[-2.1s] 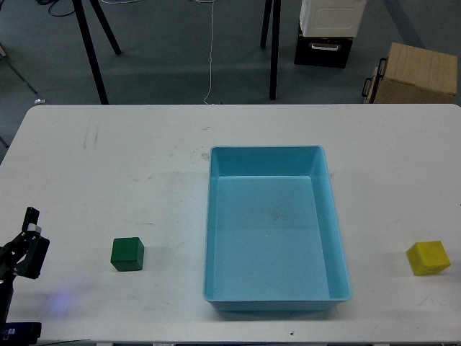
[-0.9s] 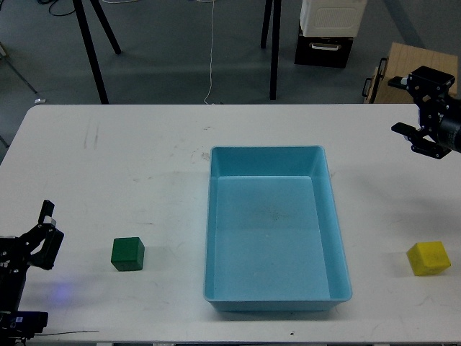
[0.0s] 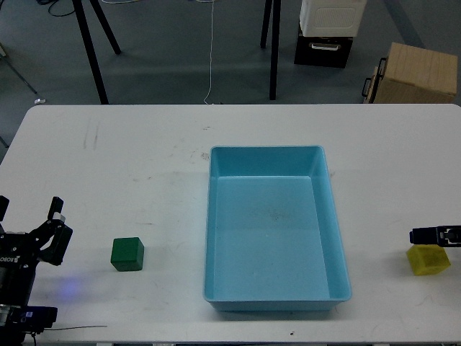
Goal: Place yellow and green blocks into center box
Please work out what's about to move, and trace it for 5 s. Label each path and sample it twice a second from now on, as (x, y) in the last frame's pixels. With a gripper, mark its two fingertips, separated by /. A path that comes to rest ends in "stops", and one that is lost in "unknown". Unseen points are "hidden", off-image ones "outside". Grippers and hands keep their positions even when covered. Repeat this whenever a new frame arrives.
yellow block: (429, 258) (428, 258) (418, 247) (373, 176) (296, 221) (285, 242) (277, 261) stops
left gripper: (57, 198)/(5, 197) (58, 201)/(6, 201) (58, 203)/(6, 202) (58, 204)/(6, 203) (58, 204)/(6, 203) (58, 202)/(6, 202) (58, 200)/(7, 200) (58, 200)/(7, 199) (50, 191)/(4, 191) (3, 156)/(0, 157) outside
right gripper: (413, 239)/(412, 233) (401, 258)/(402, 249) (396, 247)/(399, 238) (355, 174)/(358, 168) (279, 218)/(283, 209) (295, 154)/(293, 124) (337, 72)/(333, 22) (449, 44)/(459, 15) outside outside (458, 163)/(460, 149)

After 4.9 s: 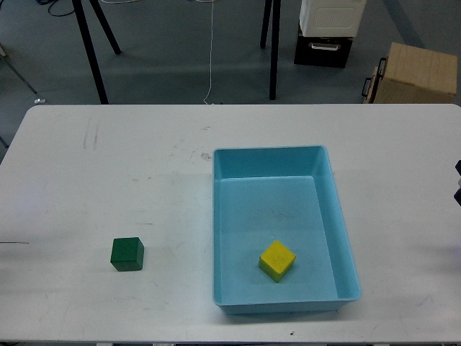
green block: (128, 254) (128, 254) (128, 254) (128, 254) (128, 254) (128, 254) (128, 254) (124, 254) (118, 247) (138, 186) (236, 182)
left gripper: outside (27, 99)/(7, 49) (103, 116)/(98, 56) (151, 174)/(149, 148) (167, 220)/(164, 206) (161, 238)/(157, 226) (151, 241)/(149, 229) (144, 254)/(142, 241) (139, 251)/(135, 238) (158, 198)/(151, 181) (255, 203)/(245, 176)
right gripper: (460, 162)/(460, 148) (446, 172)/(460, 159) (443, 177)/(460, 164) (443, 184)/(460, 171) (443, 188)/(460, 176) (444, 191)/(460, 178) (445, 192)/(460, 179) (445, 192)/(460, 180) (445, 195)/(460, 182) (445, 196)/(460, 183) (450, 200)/(460, 187)

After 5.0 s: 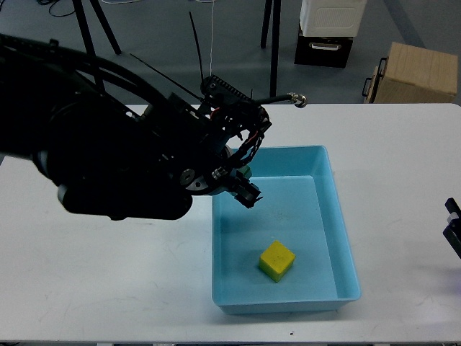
yellow block: (277, 261) (277, 261) (277, 261) (277, 261) (276, 263) (272, 267) stops
green block: (235, 180) (256, 220) (265, 224) (273, 225) (290, 226) (295, 222) stops
left gripper: (254, 201)/(244, 174) (273, 244)/(264, 216) (281, 245)/(274, 219) (288, 245)/(283, 220) (303, 242)/(298, 220) (311, 230)/(303, 213) (328, 203)/(318, 190) outside outside (22, 68)/(0, 60) (41, 188)/(0, 188)
right gripper: (449, 200)/(460, 187) (452, 203)/(460, 190) (450, 205)/(460, 192) (450, 205)/(460, 192) (450, 207)/(460, 194) (450, 208)/(460, 195) (449, 203)/(460, 190) (447, 186)/(460, 174) (446, 169)/(460, 156) (447, 162)/(460, 149) (442, 199)/(460, 187)

